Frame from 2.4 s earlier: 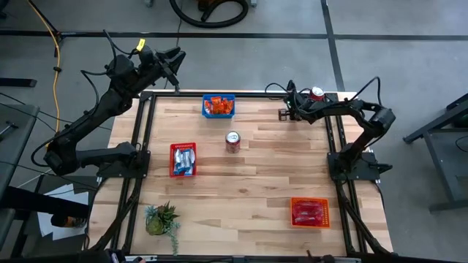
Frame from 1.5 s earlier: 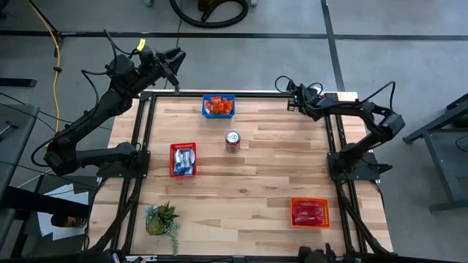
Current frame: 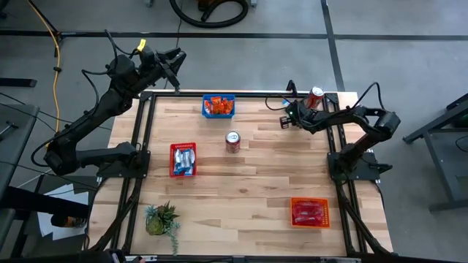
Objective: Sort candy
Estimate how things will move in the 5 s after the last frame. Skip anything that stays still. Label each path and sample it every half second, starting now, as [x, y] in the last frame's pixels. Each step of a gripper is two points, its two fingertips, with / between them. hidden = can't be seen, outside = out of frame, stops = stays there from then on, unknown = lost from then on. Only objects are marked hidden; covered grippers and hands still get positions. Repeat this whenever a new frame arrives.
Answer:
blue and white wrapped candy: hidden hidden [267, 152] [266, 152] [265, 152] [268, 151] [271, 140] [262, 127] [246, 115] [237, 114] [235, 111]
robot's left gripper: [181, 49]/[185, 53] [182, 53]/[186, 57] [181, 52]/[186, 56] [181, 52]/[186, 56] [181, 52]/[186, 56] [182, 53]/[187, 57] [215, 82]/[218, 88] [240, 112]/[244, 127] [239, 110]/[245, 124] [237, 106]/[243, 120] [235, 110]/[235, 110]
robot's right gripper: [294, 117]/[294, 117] [274, 142]/[274, 142] [273, 156]/[273, 156] [266, 149]/[268, 142] [268, 159]/[271, 149] [277, 158]/[278, 156] [283, 145]/[283, 145] [263, 127]/[263, 127] [248, 119]/[248, 119] [240, 118]/[240, 118] [243, 115]/[247, 108]

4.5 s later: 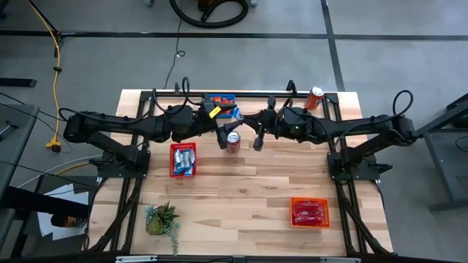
blue and white wrapped candy: [237, 114] [235, 111] [191, 119] [186, 155] stops
robot's left gripper: [237, 106]/[243, 120] [235, 110]/[235, 110] [186, 117]/[186, 117] [187, 159]/[187, 159] [183, 160]/[185, 161] [181, 153]/[190, 155] [186, 100]/[191, 108] [176, 103]/[179, 112] [163, 108]/[163, 115] [175, 118]/[174, 123] [180, 124]/[180, 128]
robot's right gripper: [240, 118]/[240, 118] [243, 115]/[247, 108] [263, 119]/[271, 108] [271, 127]/[279, 117] [269, 129]/[277, 120] [271, 131]/[278, 121] [287, 117]/[294, 110] [284, 116]/[291, 110] [277, 118]/[284, 112] [288, 130]/[293, 124] [308, 138]/[311, 131]

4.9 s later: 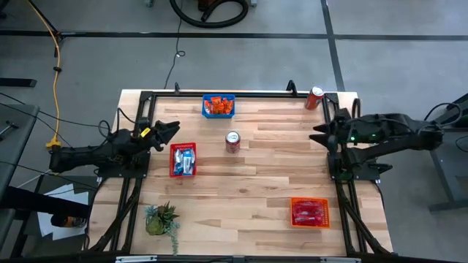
robot's left gripper: [180, 123]/[180, 128] [181, 124]/[181, 128] [181, 124]/[181, 128] [181, 124]/[181, 128] [181, 125]/[181, 130] [185, 144]/[185, 155] stops
robot's right gripper: [308, 137]/[312, 129] [295, 145]/[295, 145] [295, 150]/[295, 150] stops

